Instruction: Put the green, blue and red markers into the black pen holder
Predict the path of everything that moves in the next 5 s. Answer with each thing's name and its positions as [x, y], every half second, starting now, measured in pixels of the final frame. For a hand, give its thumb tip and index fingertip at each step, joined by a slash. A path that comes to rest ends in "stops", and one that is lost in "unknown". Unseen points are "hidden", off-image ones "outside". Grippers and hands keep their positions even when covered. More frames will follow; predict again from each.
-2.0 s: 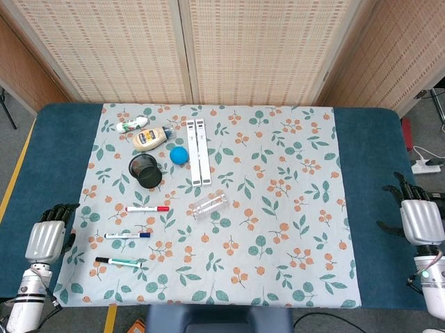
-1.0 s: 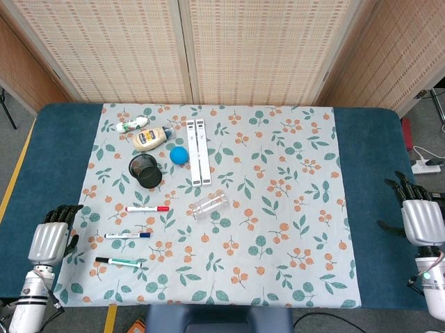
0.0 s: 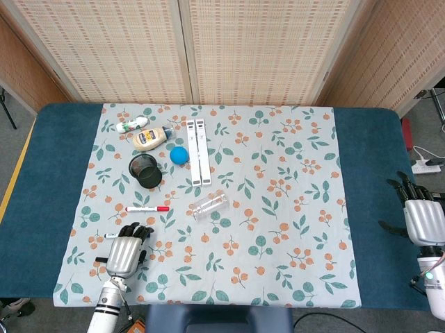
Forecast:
green marker: [118, 262] [118, 262] [118, 262] [118, 262] [118, 262] [116, 263] [113, 262] [98, 243] [110, 194] [126, 157] [134, 150]
left robot hand: [145, 250]/[154, 230] [129, 271]/[138, 250] [138, 272]/[147, 257] [136, 269]/[143, 256] [134, 266]/[140, 259] [132, 264]/[136, 259] [129, 263]/[133, 259] [112, 246]/[116, 240] [115, 198]/[118, 189] [125, 157]/[127, 148] [131, 146]/[132, 138]

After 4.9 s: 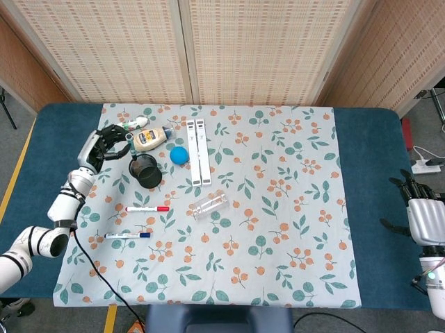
green marker: [132, 148] [141, 157] [149, 166] stops
blue marker: [127, 235] [127, 235] [127, 235] [127, 235] [127, 235] [127, 235] [127, 235] [127, 236] [127, 237] [123, 234] [120, 222]
left robot hand: [129, 144]/[130, 136] [138, 154]/[138, 145] [140, 177]/[150, 143] [138, 209]/[146, 182] [143, 234]/[149, 213] [149, 242]/[155, 223] [143, 241]/[149, 224] [137, 238]/[142, 228] [136, 237]/[140, 231] [133, 236]/[137, 231] [128, 224]/[132, 219]

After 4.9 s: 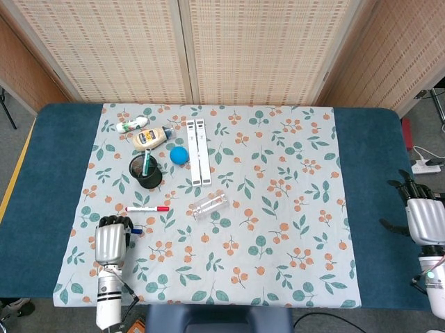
blue marker: [120, 230] [122, 190] [134, 160] [143, 157] [146, 166] [148, 173] stops
left robot hand: [129, 232]/[132, 228] [128, 191]/[130, 184] [135, 159]/[135, 150] [141, 153]/[140, 144] [139, 161]/[143, 145] [137, 169]/[148, 145] [130, 197]/[138, 181] [127, 215]/[132, 201] [138, 218]/[142, 202] [146, 213]/[149, 197] [149, 212]/[152, 198]

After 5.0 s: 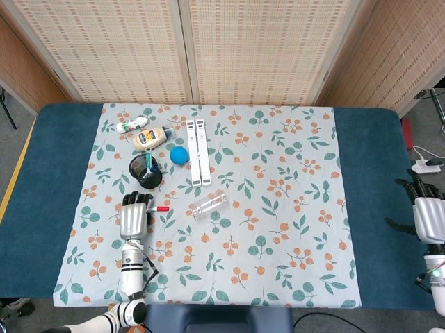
red marker: [147, 209] [147, 209] [141, 206] [128, 184] [124, 155] [133, 139] [142, 150] [140, 153] [142, 162] [145, 171] [145, 171]
left robot hand: [149, 212]/[152, 198] [149, 211]/[152, 203] [144, 208]/[146, 202] [130, 187]/[131, 180] [127, 159]/[125, 151] [134, 143]/[130, 135] [142, 153]/[138, 146] [140, 155]/[135, 147] [139, 163]/[140, 147] [136, 169]/[143, 147] [95, 193]/[99, 167]

